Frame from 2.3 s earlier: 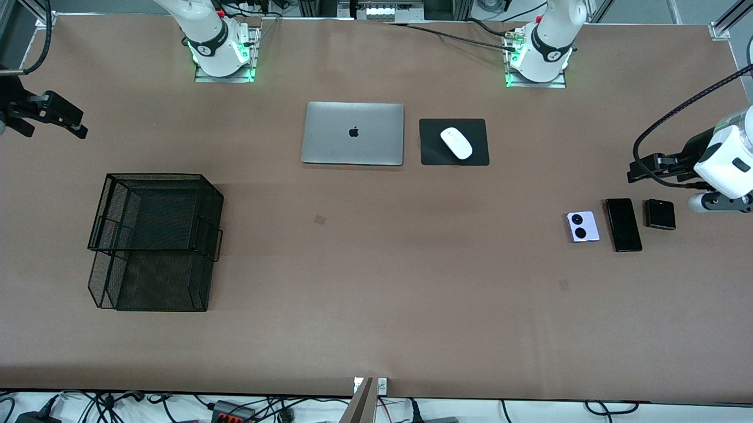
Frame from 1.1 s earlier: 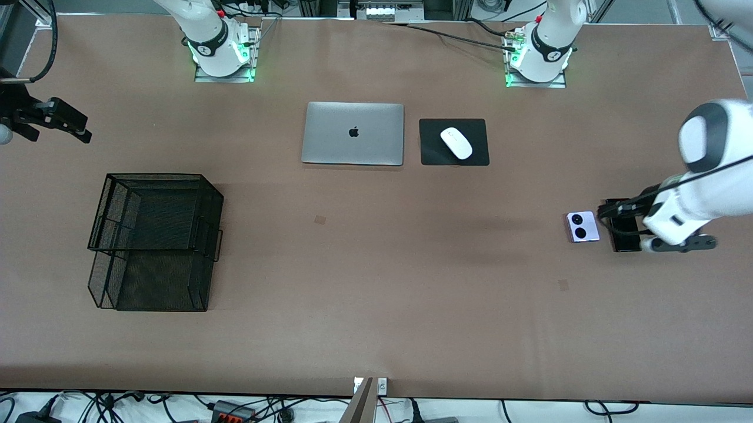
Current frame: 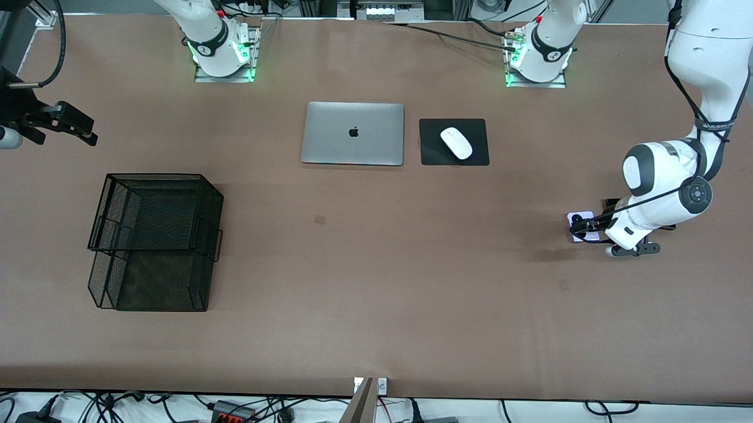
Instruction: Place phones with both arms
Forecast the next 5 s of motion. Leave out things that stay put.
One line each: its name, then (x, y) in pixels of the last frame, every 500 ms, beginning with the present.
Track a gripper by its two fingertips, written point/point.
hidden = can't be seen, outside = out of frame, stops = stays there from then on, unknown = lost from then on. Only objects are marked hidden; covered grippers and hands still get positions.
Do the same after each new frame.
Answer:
lavender folded flip phone: (582, 227) (582, 227) (582, 227) (576, 225) (546, 218) (457, 212) (376, 228) (339, 227) hidden hidden hidden
robot's left gripper: (573, 231)/(602, 229) (570, 231)/(599, 229) (568, 231)/(595, 229) (570, 229)/(594, 228) (532, 226)/(559, 218) (443, 222)/(468, 210) (362, 241)/(386, 229) (321, 231)/(346, 229) (326, 226)/(353, 231) (327, 224)/(352, 229) (331, 226)/(358, 231)

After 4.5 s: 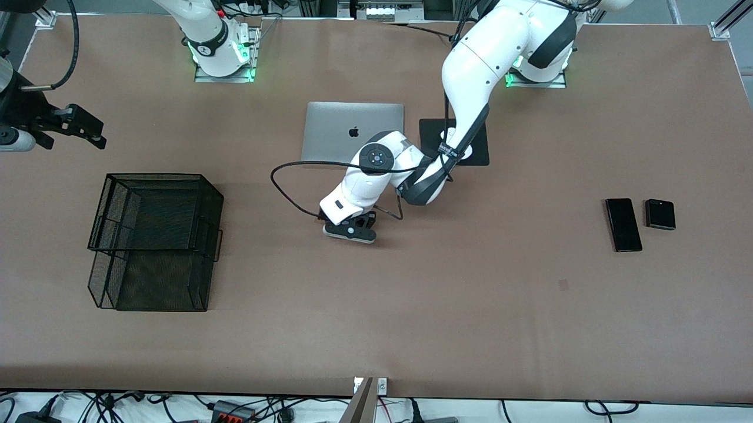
robot's left gripper: (327, 224)/(353, 229) (331, 226)/(359, 231) (336, 228)/(367, 233) (381, 238)/(416, 242) (459, 248)/(497, 244) (537, 249)/(573, 247) (577, 250)/(612, 249) (591, 225)/(629, 227) (584, 211)/(622, 217) (572, 205)/(610, 213) (582, 212)/(619, 219)
robot's right gripper: (53, 145)/(101, 145) (54, 145)/(102, 145) (57, 146)/(105, 145) (72, 160)/(119, 159) (159, 193)/(201, 184) (257, 205)/(295, 199) (307, 217)/(341, 217) (327, 220)/(358, 220) (329, 224)/(360, 224) stops

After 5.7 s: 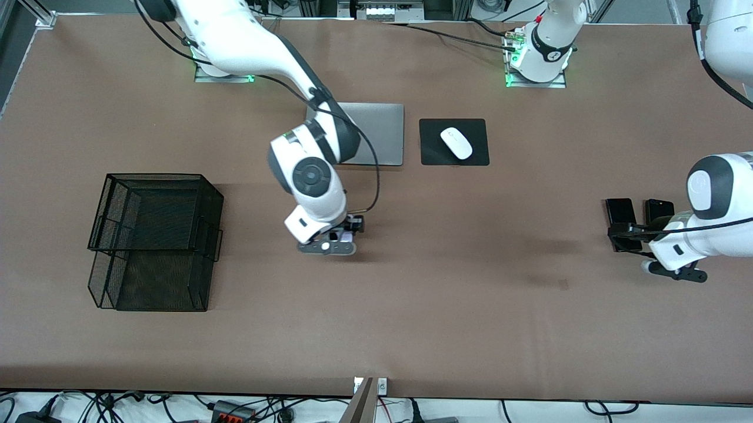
lavender folded flip phone: (340, 236) (249, 235) (153, 215) (121, 202) (122, 208) (126, 210) stops
long black smartphone: (624, 224) (624, 224) (624, 224) (624, 224) (624, 224) (624, 224) (624, 224) (620, 221) (588, 211) (527, 201) (456, 202)
robot's left gripper: (610, 233)/(643, 239) (621, 233)/(653, 240) (620, 232)/(651, 239) (617, 237)/(647, 241) (613, 236)/(641, 236) (611, 234)/(639, 235) (613, 233)/(640, 233) (613, 231)/(637, 232) (596, 220)/(620, 218) (525, 212)/(551, 204) (442, 218)/(466, 208)
robot's right gripper: (322, 231)/(350, 233) (227, 238)/(258, 239) (132, 216)/(163, 215) (105, 201)/(133, 200) (111, 208)/(139, 208) (92, 219)/(127, 217) (99, 224)/(135, 220) (114, 231)/(152, 225) (112, 232)/(149, 226) (87, 223)/(129, 216) (82, 212)/(124, 207)

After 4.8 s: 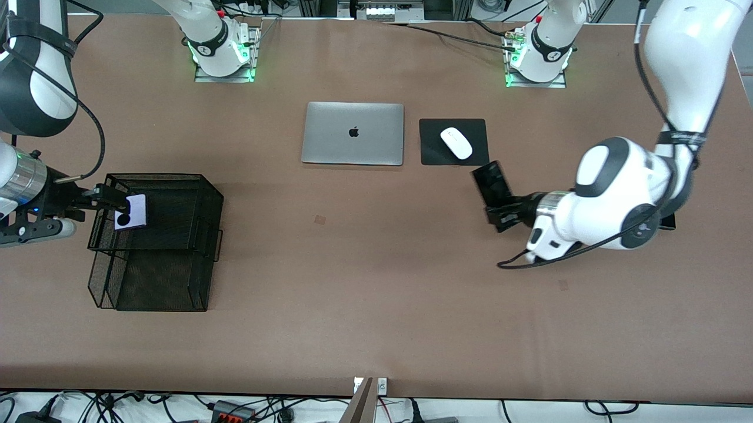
long black smartphone: (497, 196) (414, 208) (370, 211) (357, 207) (356, 211) (357, 219) stops
robot's left gripper: (485, 211)/(510, 201) (403, 222)/(426, 211) (359, 226)/(382, 215) (342, 211)/(369, 214) (338, 217)/(364, 220) (344, 226)/(369, 228) (342, 227)/(372, 230) (381, 235)/(415, 234) (475, 243)/(513, 241) (545, 232)/(583, 232) (596, 226)/(631, 228)
robot's right gripper: (85, 217)/(126, 210) (78, 207)/(120, 204) (76, 206)/(118, 205) (71, 204)/(113, 203) (56, 187)/(106, 185) (62, 188)/(111, 185) (61, 189)/(110, 186) (61, 190)/(110, 187) (84, 193)/(130, 189) (196, 210)/(235, 198) (282, 222)/(315, 209)

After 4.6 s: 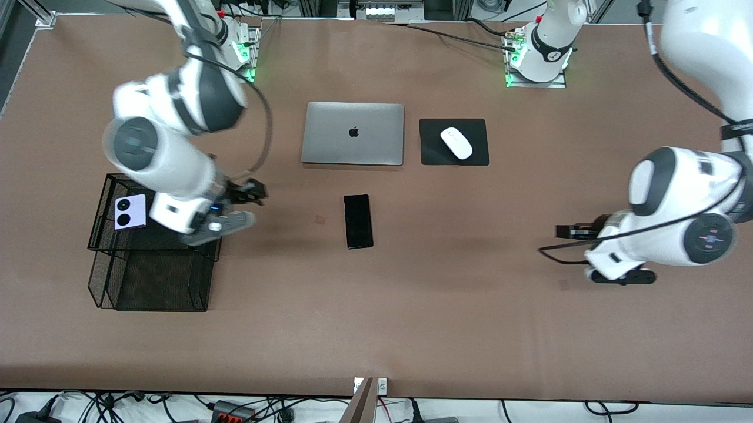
long black smartphone: (358, 221) (358, 221) (358, 221) (358, 221) (358, 221) (360, 221) (357, 226) (304, 237) hidden hidden hidden
robot's left gripper: (558, 231)/(595, 231) (603, 226)/(637, 229) (640, 219)/(672, 227) (650, 215)/(681, 226) (664, 215)/(696, 229) (661, 207)/(692, 214) (655, 207)/(685, 213) (649, 208)/(679, 214) (644, 212)/(673, 217) (645, 213)/(675, 219) (651, 214)/(681, 220)
robot's right gripper: (217, 215)/(255, 202) (296, 223)/(328, 210) (332, 219)/(362, 211) (340, 218)/(369, 211) (344, 217)/(373, 210) (346, 218)/(372, 211) (345, 221)/(369, 215) (292, 228)/(323, 226) (198, 216)/(231, 217) (160, 194)/(192, 196) (149, 185)/(179, 187)

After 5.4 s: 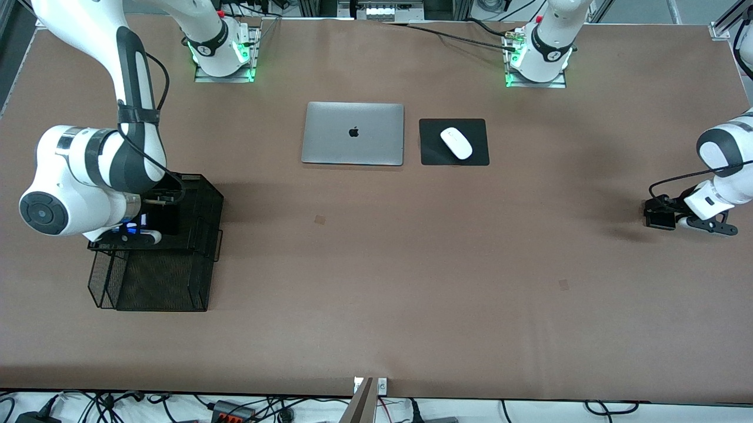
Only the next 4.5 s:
black folded flip phone: (660, 214) (660, 214) (659, 215) (637, 214) (563, 212) (489, 211) (419, 216) (365, 221) (347, 220) hidden
robot's left gripper: (647, 214)/(676, 220) (646, 214)/(674, 220) (648, 215)/(671, 221) (632, 214)/(654, 220) (566, 213)/(589, 213) (479, 215)/(504, 209) (392, 227)/(416, 216) (351, 232)/(375, 221) (334, 222)/(360, 223) (340, 222)/(365, 227)
robot's right gripper: (151, 191)/(180, 193) (148, 198)/(183, 200) (126, 210)/(167, 211) (100, 208)/(146, 208) (84, 199)/(132, 199) (87, 199)/(134, 198) (87, 199)/(134, 198) (92, 198)/(137, 195) (59, 190)/(108, 186) (58, 178)/(105, 177)

